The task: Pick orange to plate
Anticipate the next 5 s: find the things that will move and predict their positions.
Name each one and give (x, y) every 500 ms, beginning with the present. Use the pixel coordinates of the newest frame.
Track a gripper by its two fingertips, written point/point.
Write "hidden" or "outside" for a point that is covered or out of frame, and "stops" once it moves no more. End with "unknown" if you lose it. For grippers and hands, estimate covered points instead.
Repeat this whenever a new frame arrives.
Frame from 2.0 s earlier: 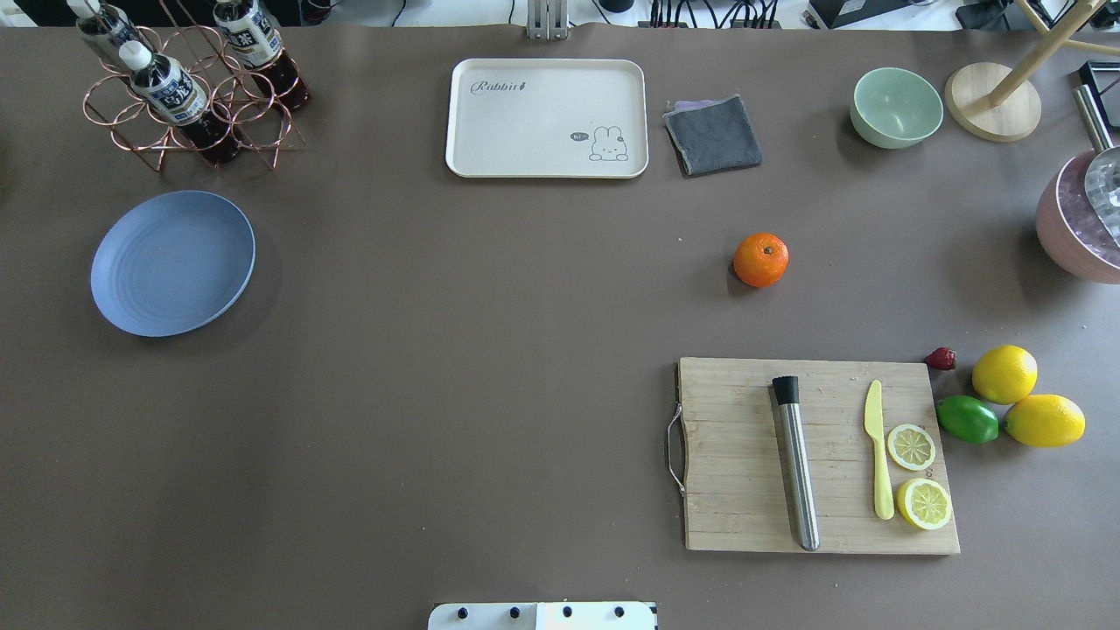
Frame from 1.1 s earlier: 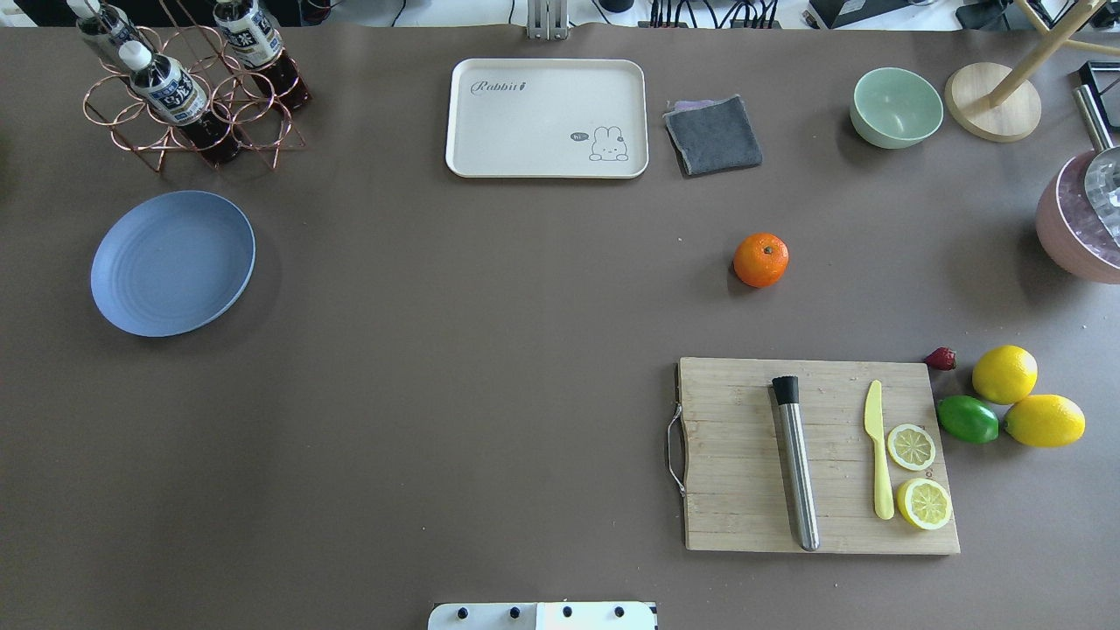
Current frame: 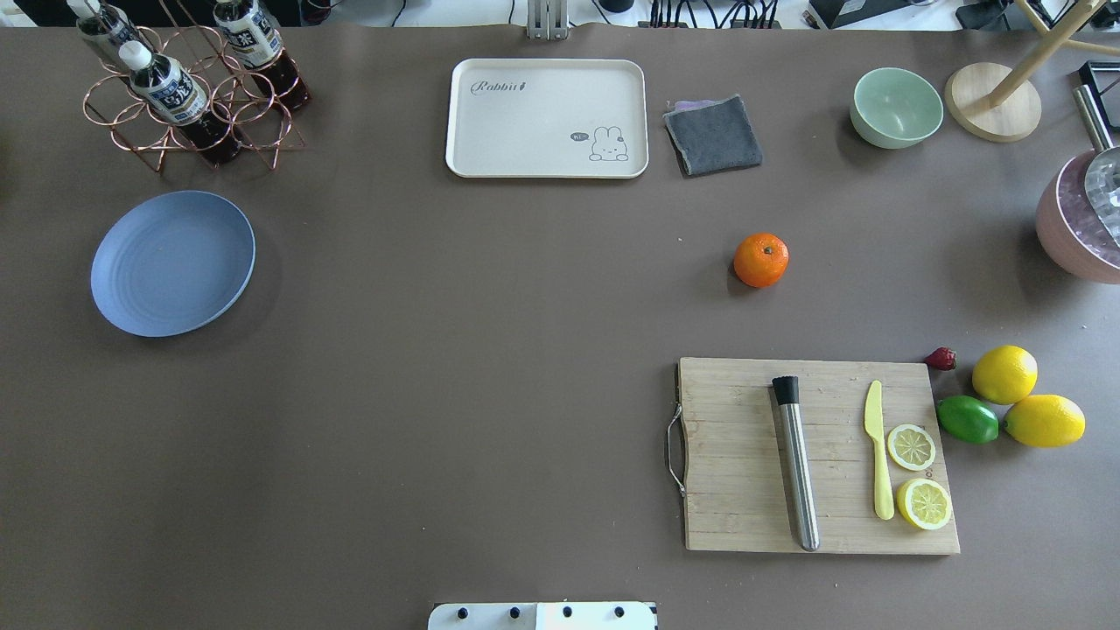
robot's left gripper: outside outside outside outside outside outside outside outside outside (4, 251)/(58, 255) (93, 247)/(145, 253)

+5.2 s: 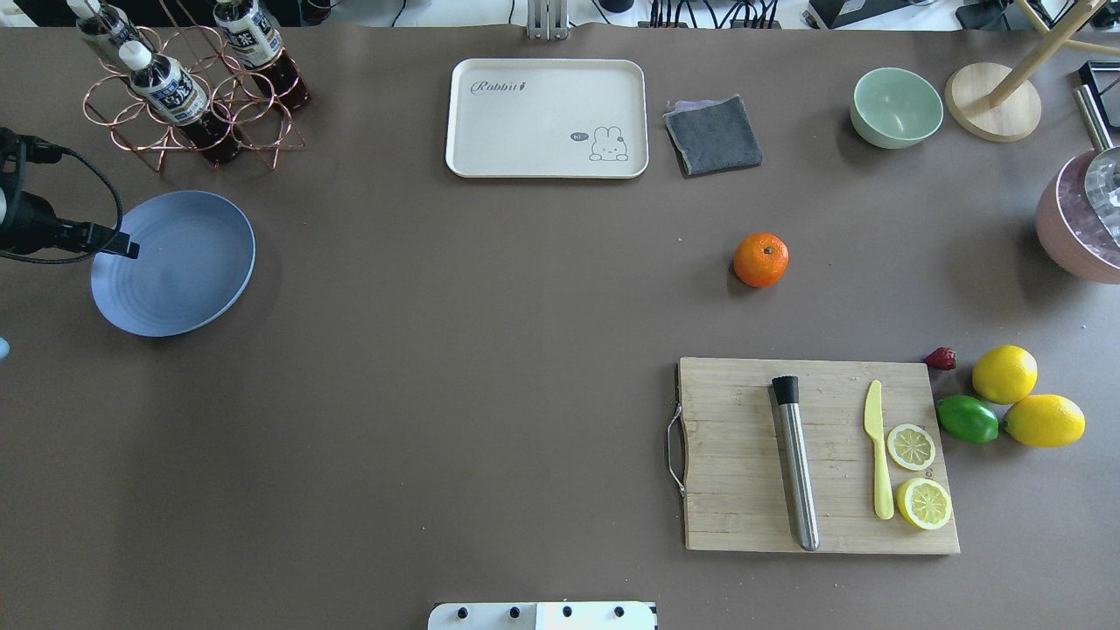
blue plate: (173, 263) (176, 264) (172, 249) (179, 215) (300, 233) (421, 251) (504, 279) (544, 312) stops
robot's left gripper: (95, 249)/(147, 255) (116, 256)/(138, 258) (121, 250)/(124, 250) (89, 202)/(92, 201) (211, 242)/(213, 241) (356, 269)/(358, 268) (437, 298)/(439, 297) (471, 333)/(474, 332) (453, 321)/(484, 307) (436, 318)/(492, 291) (433, 317)/(489, 291)
robot's right gripper: outside outside outside outside (1078, 212)/outside (910, 203)/(973, 215) (803, 216)/(867, 227) (779, 227)/(843, 235) (750, 246)/(814, 254) (737, 253)/(800, 258) (736, 260)/(798, 263)

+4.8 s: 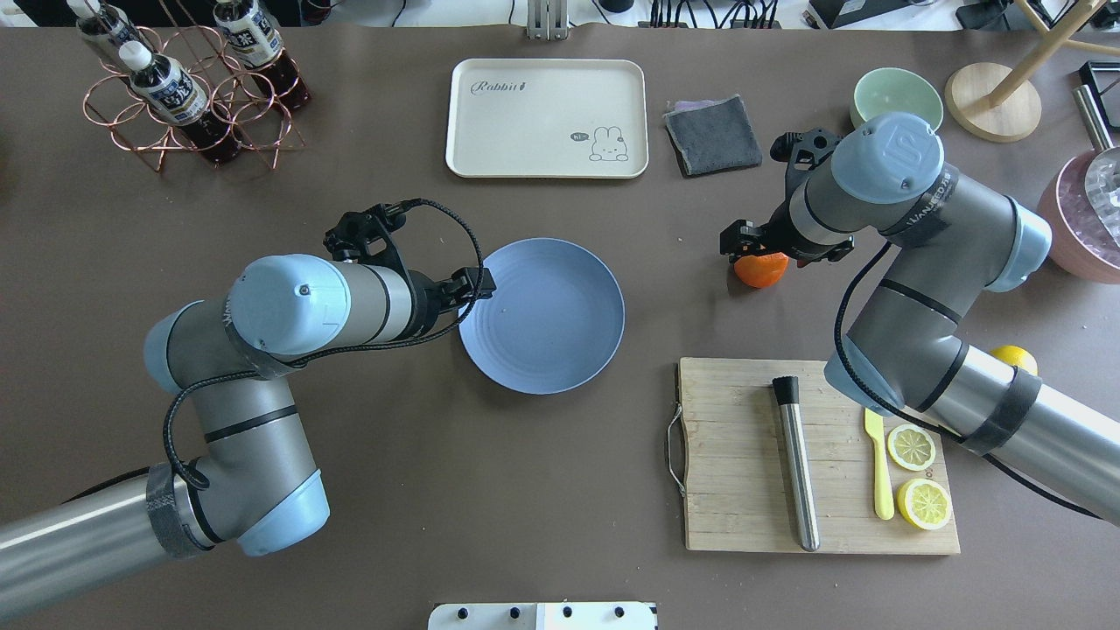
orange: (759, 259) (758, 255) (753, 251) (721, 235) (638, 282) (568, 312) (557, 313) (546, 314) stops
robot's left gripper: (434, 317)/(490, 291) (432, 316)/(488, 289) (422, 306)/(478, 280) (328, 282)/(388, 271) (166, 243)/(231, 242) (44, 237)/(109, 238) outside/(30, 238) outside/(11, 239) outside outside outside
robot's right gripper: (734, 256)/(797, 260) (736, 266)/(797, 268) (733, 258)/(780, 260) (695, 244)/(746, 246) (615, 295)/(667, 294) (545, 326)/(597, 322) (533, 319)/(581, 315) (517, 325)/(568, 320) (519, 276)/(589, 273) (736, 222)/(815, 211) (1027, 199)/(1105, 177)

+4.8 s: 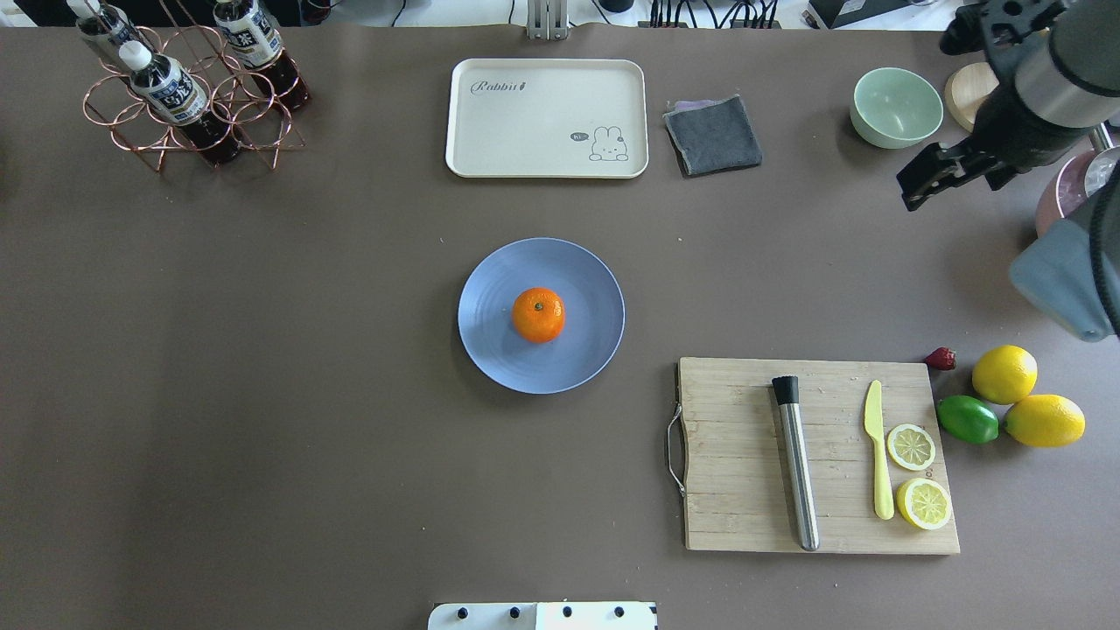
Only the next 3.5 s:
robot's right gripper: (908, 205)/(987, 185) outside outside outside outside outside outside outside

